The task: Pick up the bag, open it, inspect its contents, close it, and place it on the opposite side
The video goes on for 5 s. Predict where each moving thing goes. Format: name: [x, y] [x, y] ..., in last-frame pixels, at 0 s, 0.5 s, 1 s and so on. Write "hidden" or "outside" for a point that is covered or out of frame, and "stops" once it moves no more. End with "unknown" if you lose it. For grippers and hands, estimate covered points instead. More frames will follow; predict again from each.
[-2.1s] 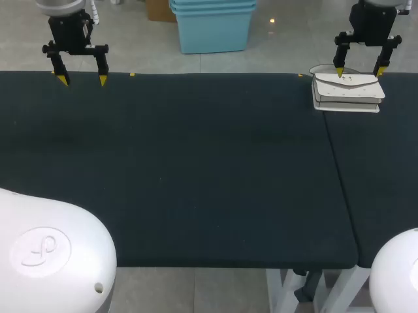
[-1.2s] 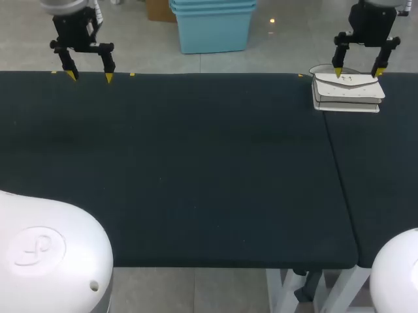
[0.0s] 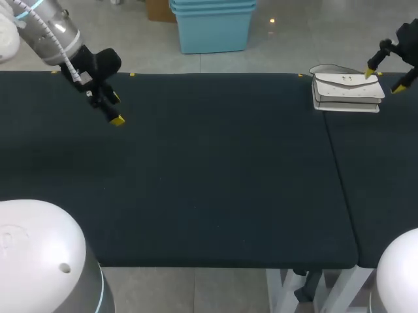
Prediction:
white handbag: [347, 92] [347, 92] [347, 92] [347, 92] [347, 92] [347, 92] [342, 93] [338, 93] [337, 94] [336, 95] [334, 96]
robot's right gripper: [383, 83] [387, 85] [383, 89] [381, 86] [384, 84] [380, 85] [377, 89] [371, 94] [369, 98] stops

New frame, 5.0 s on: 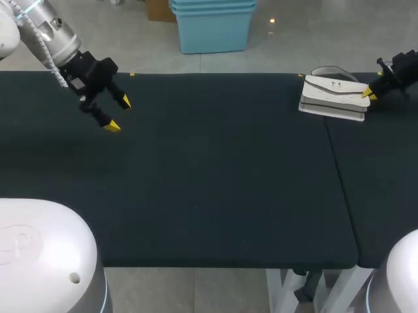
white handbag: [334, 96] [323, 104] [313, 112] [303, 119] [281, 133] [262, 141] [245, 142] [226, 140] [210, 147] [205, 146] [205, 146]
robot's right gripper: [367, 97] [353, 104] [347, 108] [334, 116] [314, 126] [295, 137] [279, 138] [262, 138] [245, 145] [241, 144] [259, 134]

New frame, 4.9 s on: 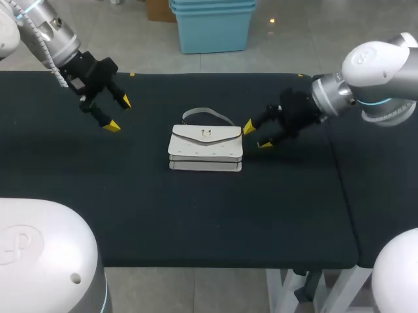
robot's left gripper: [120, 115] [120, 115] [120, 115] [142, 107] [153, 109] [158, 112] [164, 117] [168, 116] [171, 116] [176, 118] [180, 122]
robot's right gripper: [256, 138] [265, 129] [264, 129] [253, 138] [253, 149] [246, 159] [229, 160] [226, 156] stops

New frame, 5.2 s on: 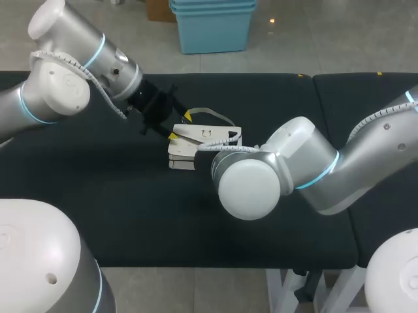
white handbag: [205, 146] [205, 146] [208, 143] [208, 142] [206, 142] [204, 142] [204, 142] [204, 142] [204, 141] [203, 140] [202, 137]
robot's left gripper: [182, 126] [186, 132] [191, 129] [190, 124] [186, 107] [189, 113] [188, 120] [195, 118] [197, 116] [198, 116] [196, 111]

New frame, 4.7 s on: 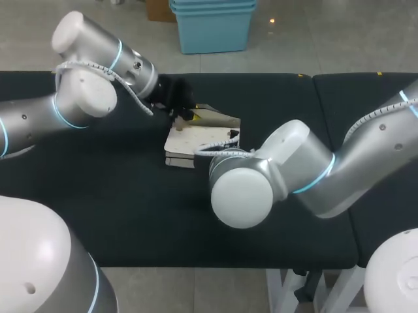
white handbag: [202, 140] [202, 135] [200, 129] [199, 122] [199, 121] [199, 125] [199, 128] [201, 127] stops
robot's left gripper: [197, 115] [196, 107] [191, 96] [190, 91] [192, 83] [189, 93] [186, 94] [190, 89] stops
robot's right gripper: [227, 152] [227, 147] [233, 132] [234, 120] [230, 111] [227, 111] [224, 113] [219, 112] [217, 109] [216, 115] [218, 124]

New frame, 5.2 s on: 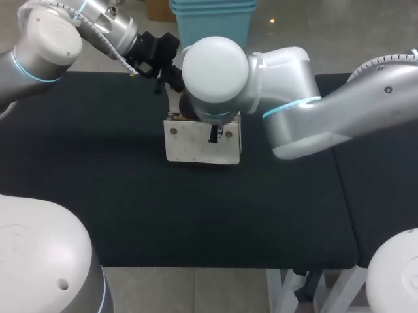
robot's right gripper: [218, 116] [216, 113] [216, 121] [219, 117] [217, 126] [219, 126] [215, 126] [215, 127] [214, 126] [214, 126] [212, 121]

